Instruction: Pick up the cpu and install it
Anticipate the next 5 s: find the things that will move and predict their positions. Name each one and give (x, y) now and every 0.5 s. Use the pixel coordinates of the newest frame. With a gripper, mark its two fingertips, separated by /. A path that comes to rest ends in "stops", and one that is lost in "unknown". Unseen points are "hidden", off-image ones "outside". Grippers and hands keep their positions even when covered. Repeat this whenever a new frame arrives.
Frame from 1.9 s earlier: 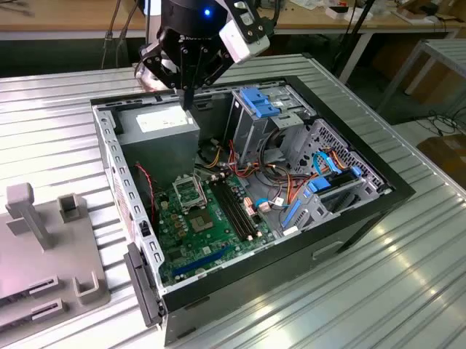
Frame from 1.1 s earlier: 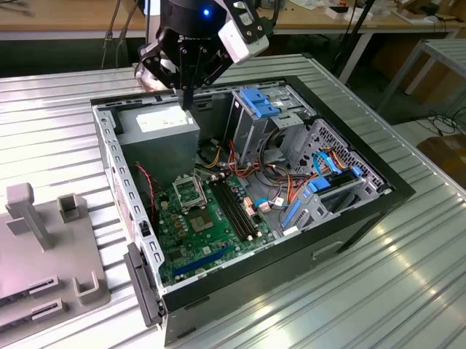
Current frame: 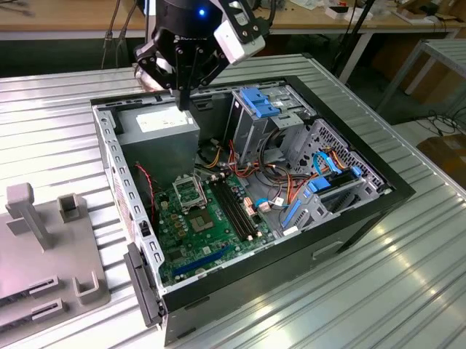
gripper: (182, 107)/(182, 107) (181, 107)/(180, 107) (180, 107)/(180, 107) (179, 107)/(179, 107) (178, 107)/(178, 107) (178, 107)/(177, 107) (175, 108)/(175, 108) (173, 108)/(173, 108) (170, 109)/(170, 109) (168, 109)/(167, 109) (166, 109)/(166, 109)

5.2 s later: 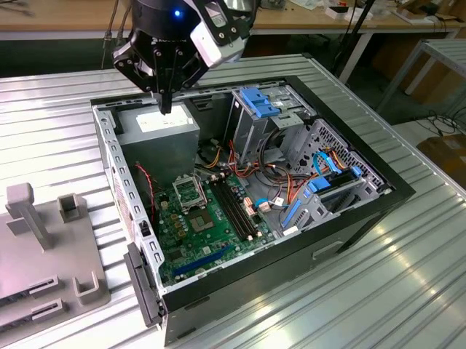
gripper: (165, 110)/(164, 110) (163, 110)/(162, 110) (161, 110)/(160, 110) (159, 111)/(159, 111) (157, 111)/(157, 111) (156, 111)/(155, 111) (154, 112)/(154, 112) (153, 112)/(152, 112) stops

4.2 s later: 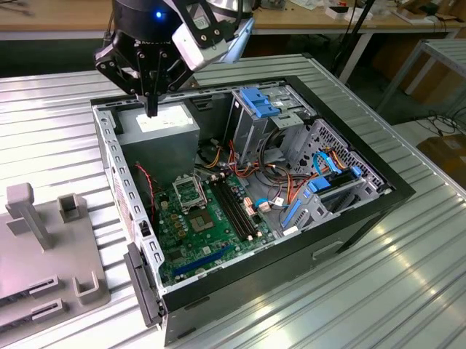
gripper: (151, 113)/(151, 113) (150, 113)/(150, 113) (149, 113)/(148, 113) (147, 113)/(147, 113) (145, 114)/(145, 114) (144, 114)/(143, 114) (142, 114)/(141, 114) (140, 115)/(140, 115) (139, 115)/(138, 115) stops

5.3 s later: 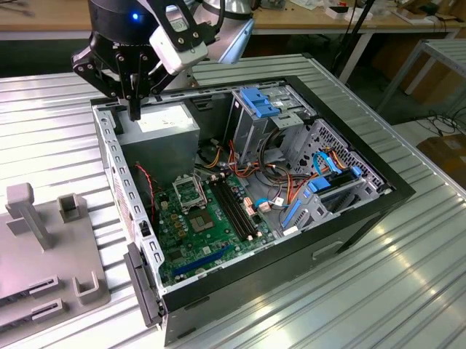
gripper: (134, 116)/(134, 116) (133, 116)/(132, 116) (131, 117)/(130, 117) (128, 117)/(128, 117) (126, 118)/(126, 118) (124, 118)/(124, 118) (122, 118)/(122, 118) (120, 119)/(119, 119) (118, 119)/(117, 119) (115, 120)/(115, 120) (113, 120)/(113, 120)

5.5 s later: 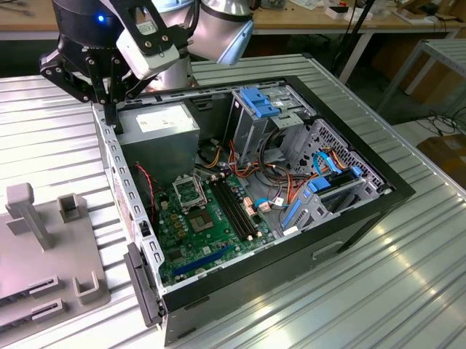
gripper: (111, 120)/(111, 120) (109, 121)/(109, 121) (107, 121)/(107, 121) (105, 122)/(104, 122) (103, 122)/(102, 122) (101, 122)/(100, 122) (98, 123)/(98, 123) (96, 123)/(96, 123) (94, 124)/(93, 124) (92, 124)/(91, 124) (90, 124)/(90, 124)

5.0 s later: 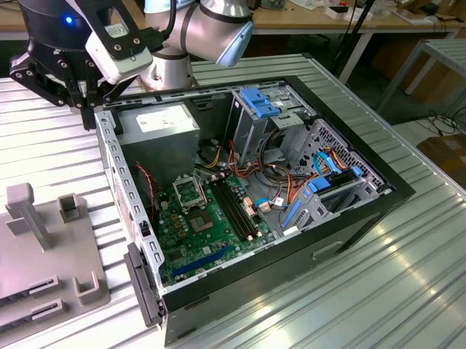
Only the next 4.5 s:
gripper: (90, 124)/(90, 124) (88, 125)/(87, 125) (86, 125)/(86, 125) (84, 126)/(84, 126) (81, 126)/(80, 126) (78, 127)/(78, 127) (74, 128)/(73, 128) (69, 128)/(69, 128) (65, 129)/(64, 129) (61, 130)/(60, 130)

